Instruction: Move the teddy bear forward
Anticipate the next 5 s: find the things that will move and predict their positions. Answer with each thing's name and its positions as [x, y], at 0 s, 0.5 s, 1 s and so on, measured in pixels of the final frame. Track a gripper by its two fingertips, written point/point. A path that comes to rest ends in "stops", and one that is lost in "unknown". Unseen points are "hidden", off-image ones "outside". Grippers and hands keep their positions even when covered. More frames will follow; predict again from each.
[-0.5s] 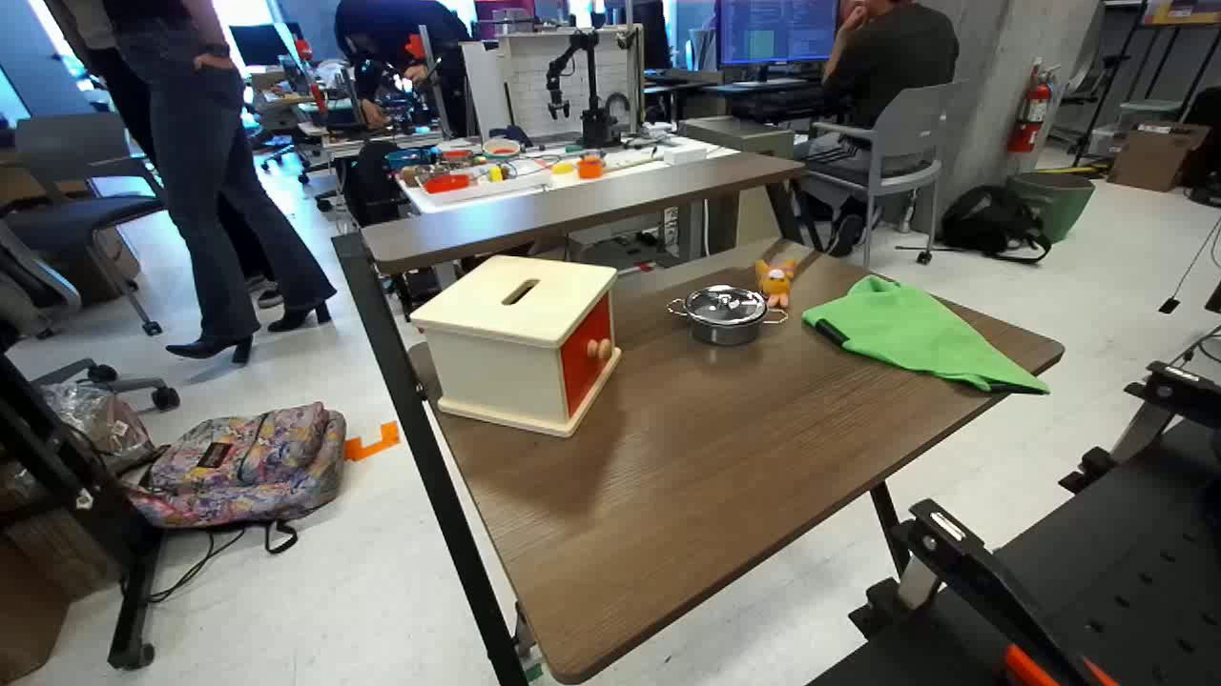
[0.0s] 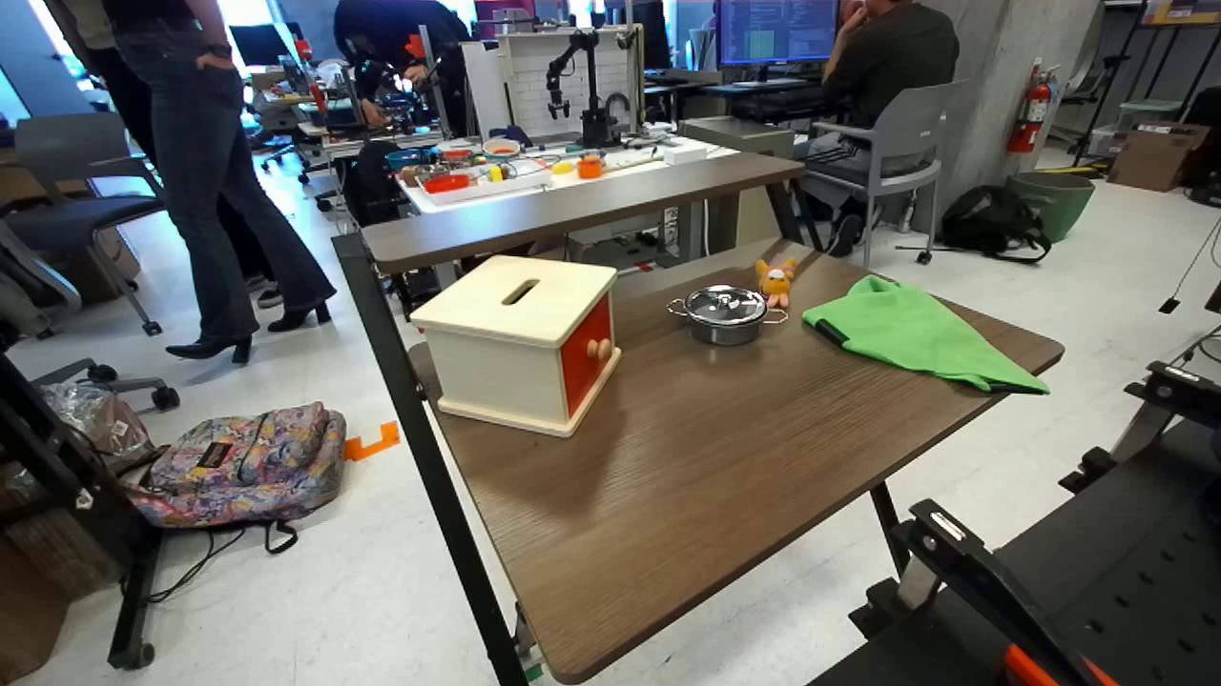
gripper: outside outside outside/[1009, 2] [920, 142]/[865, 149] [909, 155]/[854, 163] [909, 182]/[854, 193] [874, 223]/[819, 234] [838, 249]/[785, 258] [808, 263]/[759, 271] [778, 273]/[760, 276] [768, 273]/[766, 273]

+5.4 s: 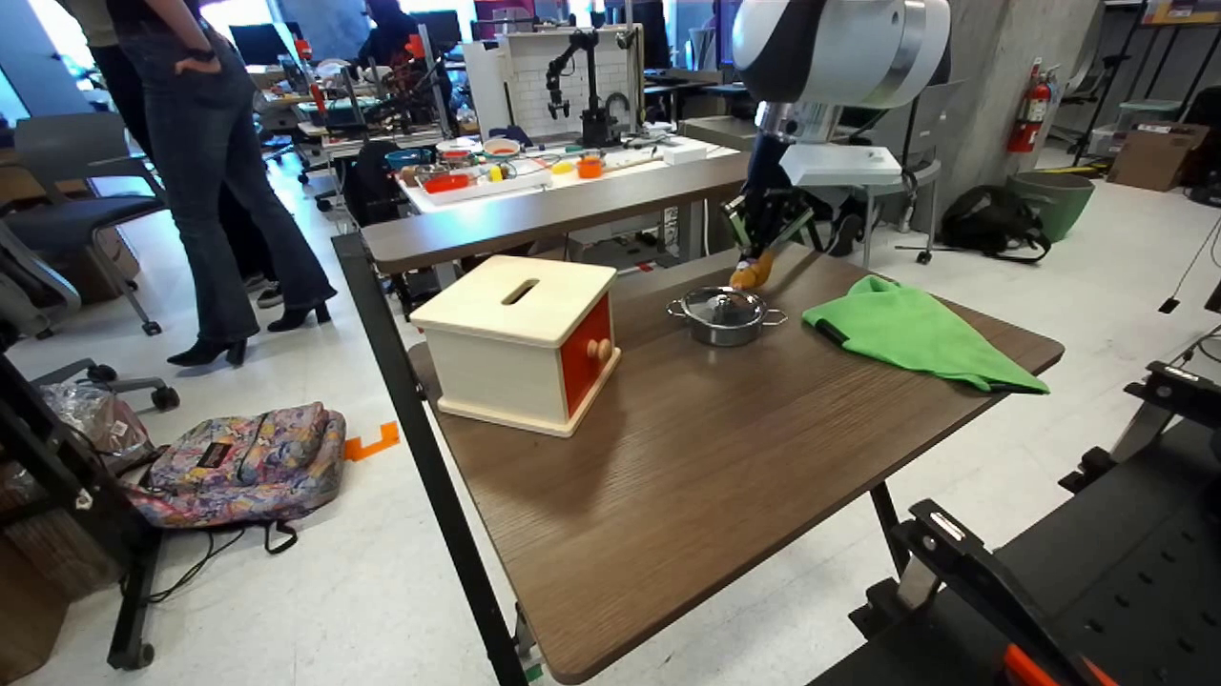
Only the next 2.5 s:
orange teddy bear: [752, 271] [743, 300] [735, 330] [767, 402] [797, 433] [809, 438]
gripper: [749, 269]/[747, 269] [736, 239]/[734, 240] [724, 318]/[722, 319] [753, 388]/[751, 390] [786, 416]/[782, 420] [776, 367]/[749, 391]

